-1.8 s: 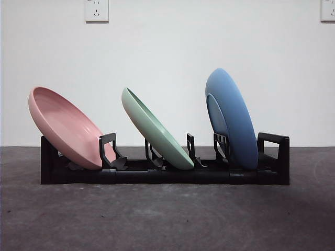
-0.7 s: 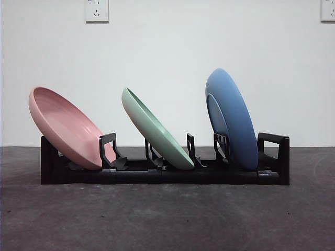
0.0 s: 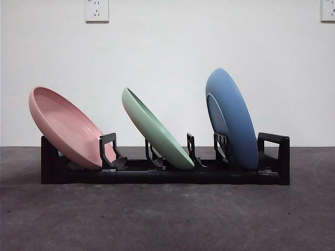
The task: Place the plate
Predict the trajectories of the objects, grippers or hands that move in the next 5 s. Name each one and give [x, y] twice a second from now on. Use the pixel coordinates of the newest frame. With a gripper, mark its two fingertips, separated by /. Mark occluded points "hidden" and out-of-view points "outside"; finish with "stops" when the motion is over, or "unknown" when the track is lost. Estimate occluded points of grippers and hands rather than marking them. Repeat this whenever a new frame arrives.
blue plate: [232, 119] [232, 119] [232, 119] [229, 114] [227, 85] [225, 16] [216, 13] [190, 38] [165, 155] [163, 202] [162, 210]
right gripper: outside [278, 34]/[306, 53] [212, 46]/[234, 61] [209, 59]/[224, 63] [206, 69]/[217, 65] outside outside outside [157, 195]/[160, 182] [158, 234]/[159, 216] [95, 139]/[125, 130]

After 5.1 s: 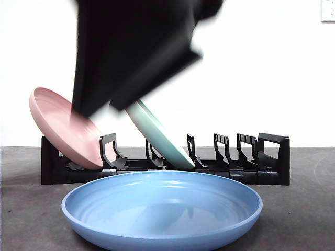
pink plate: [72, 128] [72, 128] [72, 128] [72, 128] [70, 125] [52, 89] [38, 42] [31, 33] [43, 62] [65, 108] [107, 150]
left gripper: outside outside [1, 61]/[23, 61] [18, 87]/[46, 86] [32, 89]/[42, 91] [15, 52]/[23, 55] outside outside outside outside [36, 142]/[43, 140]
right gripper: [80, 115]/[117, 108] [282, 34]/[303, 36] outside outside outside outside outside outside outside outside outside

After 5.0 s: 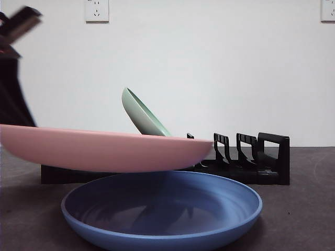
pink plate: [106, 148] [131, 184] [154, 199] [159, 200] stops
green plate: [156, 130] [156, 130] [156, 130] [156, 130] [156, 130] [156, 130] [156, 128] [156, 119] [128, 24] [133, 5] [144, 46]
left gripper: [36, 141]/[42, 139] [53, 163]/[62, 162] [38, 154]/[75, 139] outside outside outside outside outside outside outside outside
right gripper: outside outside outside outside [239, 31]/[263, 44] [139, 55]/[163, 66] [118, 90]/[143, 99] [125, 86]/[137, 84] outside outside [166, 70]/[170, 59]

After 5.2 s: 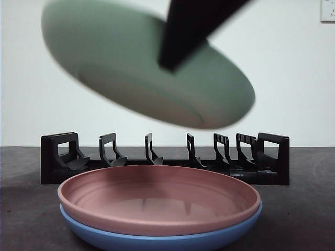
green plate: [148, 63] [155, 152] [161, 193] stops
right gripper: [166, 70]/[170, 59] [193, 177]/[184, 155] [191, 207]/[179, 180] [170, 109]/[176, 100] [285, 53]/[301, 50] [306, 46]/[312, 45] [305, 43]/[309, 42] [305, 43]/[309, 42] [306, 41]/[310, 41] [307, 39]/[311, 38] outside

